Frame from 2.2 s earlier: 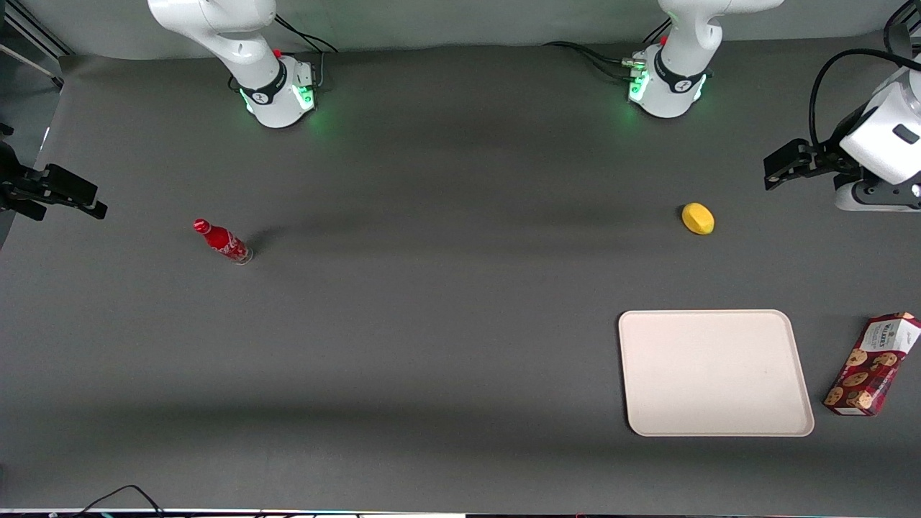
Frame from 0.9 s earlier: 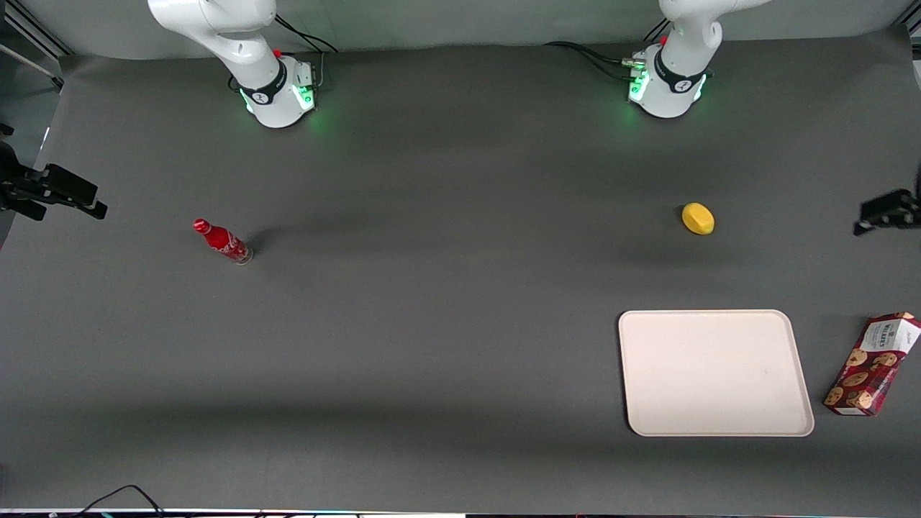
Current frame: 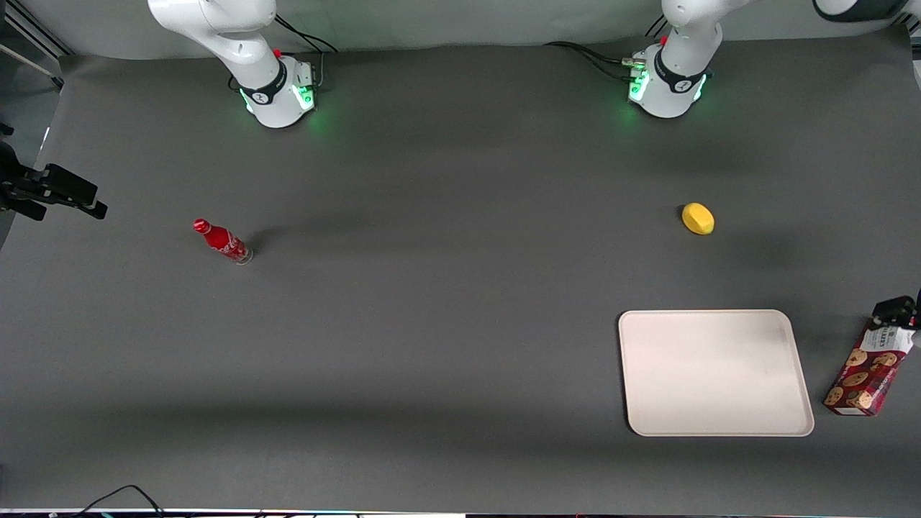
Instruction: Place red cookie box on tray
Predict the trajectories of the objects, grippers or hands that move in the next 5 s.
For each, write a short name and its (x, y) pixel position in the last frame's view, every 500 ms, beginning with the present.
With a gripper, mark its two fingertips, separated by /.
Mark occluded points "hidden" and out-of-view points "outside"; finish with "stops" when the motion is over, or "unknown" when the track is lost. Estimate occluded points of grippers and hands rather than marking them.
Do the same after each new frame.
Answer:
red cookie box: (872, 364) (872, 364) (872, 364) (872, 364) (872, 364) (870, 364) (885, 323) (904, 276) (898, 252) (836, 287) (800, 320)
gripper: (871, 328)/outside (860, 342)/(908, 370) (862, 348)/(909, 378) (855, 348)/(899, 378) (852, 352)/(886, 376) (866, 367)/(869, 370) (899, 355)/(902, 358) outside (904, 237)/(908, 238) (826, 296)/(830, 297) (790, 325)/(793, 325)

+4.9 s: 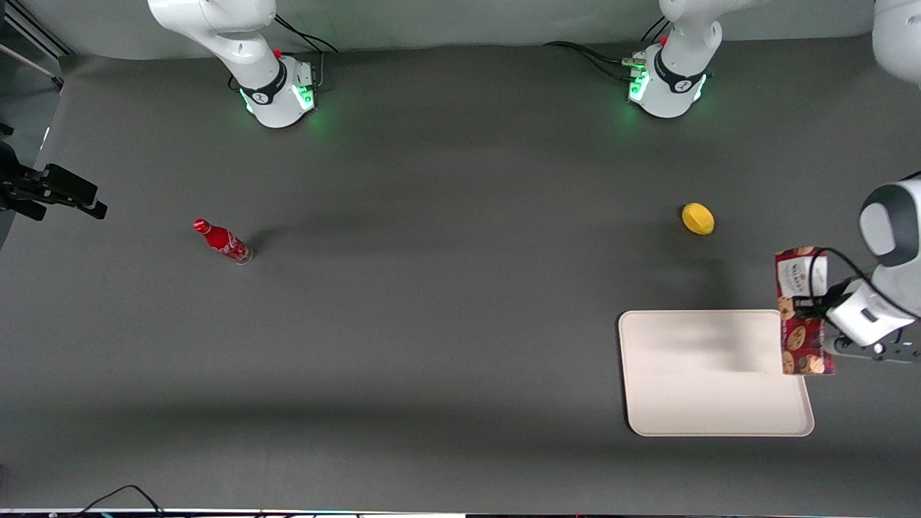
red cookie box: (804, 311) (788, 346) (785, 352) (782, 358) (779, 364) stops
gripper: (798, 316)/(801, 316) (782, 350)/(785, 350) (773, 359)/(776, 360) (771, 365)/(774, 366) (769, 367)/(779, 368) (763, 371)/(806, 375) (776, 351)/(823, 356) (803, 285)/(859, 292) (791, 226)/(854, 231) (778, 220)/(841, 225) (791, 196)/(856, 199)

